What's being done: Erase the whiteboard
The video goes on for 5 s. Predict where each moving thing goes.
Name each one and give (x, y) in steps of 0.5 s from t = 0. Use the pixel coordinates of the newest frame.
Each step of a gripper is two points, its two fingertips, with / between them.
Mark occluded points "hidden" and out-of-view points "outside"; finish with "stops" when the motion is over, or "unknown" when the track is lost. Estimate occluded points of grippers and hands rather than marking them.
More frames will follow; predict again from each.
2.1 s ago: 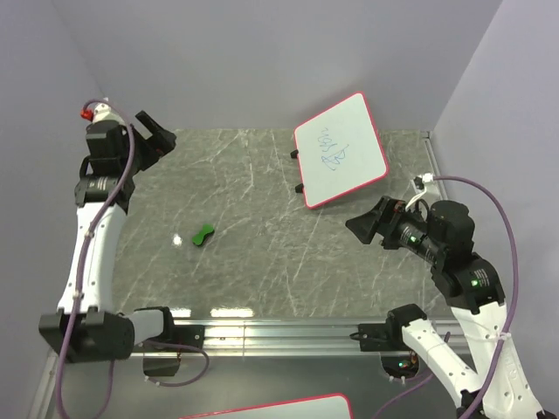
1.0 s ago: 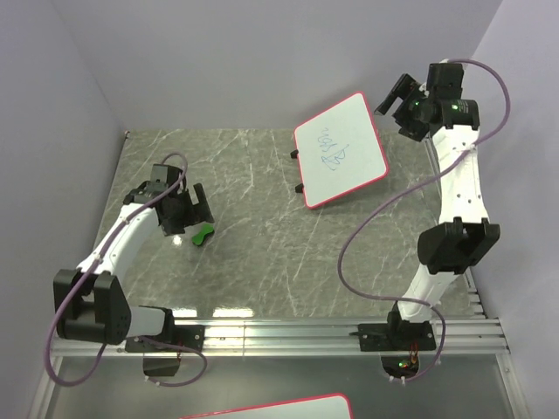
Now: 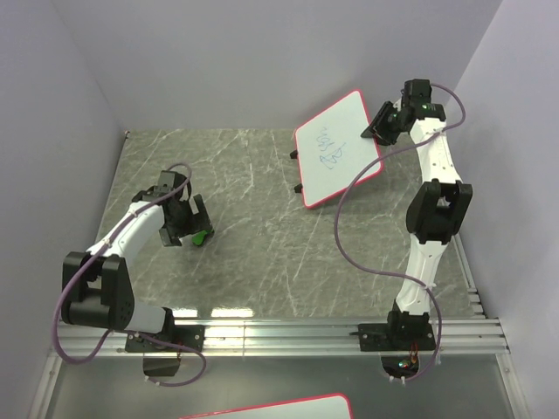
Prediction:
red-framed whiteboard: (337, 149) (331, 146) (307, 148) (294, 163) (292, 174) (293, 177) stops
green bone-shaped eraser: (203, 235) (203, 235) (203, 235) (203, 235) (204, 235) (220, 219) (265, 185) (292, 188) (280, 192) (291, 202) (285, 207)
robot's left gripper: (181, 243)/(209, 232) (180, 245)/(208, 234) (180, 233)/(207, 226) (191, 237)/(214, 236) (205, 231)/(214, 231) (217, 220)/(225, 219) (274, 175)/(281, 174) (297, 180)/(304, 179) (274, 186)/(281, 184) (297, 199)/(303, 198) (282, 197)/(288, 196)
robot's right gripper: (361, 135)/(368, 141) (357, 134)/(358, 136) (333, 140)/(334, 141) (317, 159)/(318, 160) (318, 167)/(320, 168) (319, 171)/(321, 172) stops

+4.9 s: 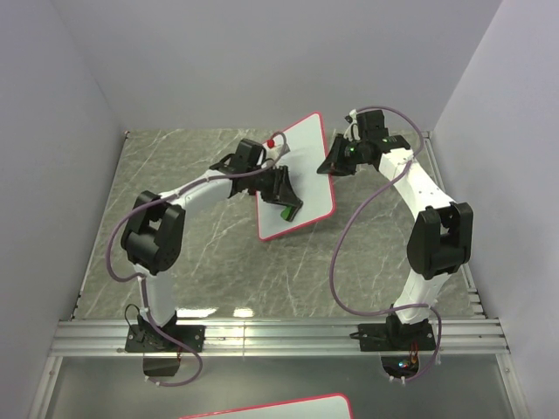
green bone-shaped eraser: (292, 209) (267, 202) (289, 208) (277, 186) (303, 182) (289, 196) (290, 191) (288, 185) (284, 186) (300, 181) (290, 180)
robot's left gripper: (293, 204)/(299, 203) (269, 198)/(275, 196) (297, 204)/(303, 205) (266, 178)/(273, 177) (317, 176)/(323, 177) (287, 188)/(293, 187) (291, 187)/(297, 186) (303, 177)/(309, 176) (284, 183)/(291, 181) (305, 173)/(310, 172) (286, 175)/(292, 172)

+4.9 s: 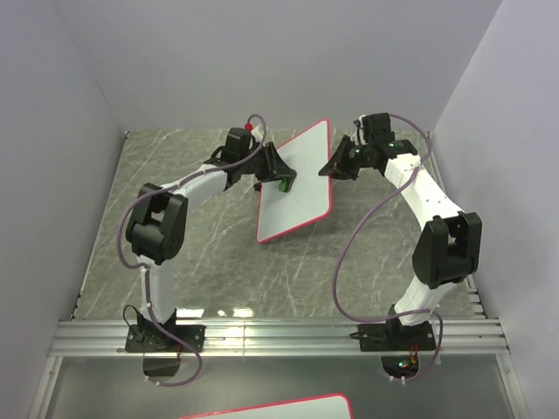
red-framed whiteboard: (295, 182) (296, 182) (295, 182) (295, 182) (295, 184) (295, 184) (295, 181) (306, 166) (300, 159) stops
green bone-shaped eraser: (287, 181) (305, 174) (301, 180) (282, 170) (279, 163) (299, 161) (249, 163) (224, 175) (218, 189) (207, 202) (187, 219)
robot's left gripper: (288, 176)/(294, 174) (304, 167)/(310, 166) (308, 176)/(314, 174) (281, 169)/(287, 166) (282, 161)/(287, 158) (307, 157)/(313, 157) (256, 162)/(262, 159) (223, 170)/(230, 166) (216, 178)/(223, 174) (212, 197)/(218, 193) (180, 217)/(196, 210)
robot's right gripper: (321, 173)/(322, 174) (322, 174)/(322, 175) (321, 174)/(322, 175) (322, 174)/(323, 175) (322, 179)/(323, 179) (320, 180)/(321, 180) (316, 173)/(317, 174) (328, 153)/(329, 154) (321, 147)/(321, 147) (307, 144)/(326, 158) (324, 145)/(347, 158)

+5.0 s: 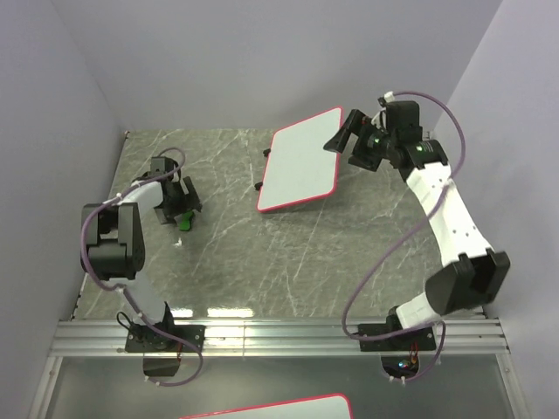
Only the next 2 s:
robot's left gripper: (176, 220)/(199, 210) (164, 205)/(190, 191) (165, 201)/(190, 186) (151, 172)/(178, 158) (156, 150)/(183, 135)
robot's right gripper: (326, 147)/(348, 160) (346, 183)/(370, 195) (355, 219)/(376, 228) (356, 265)/(373, 269) (369, 284)/(390, 284)

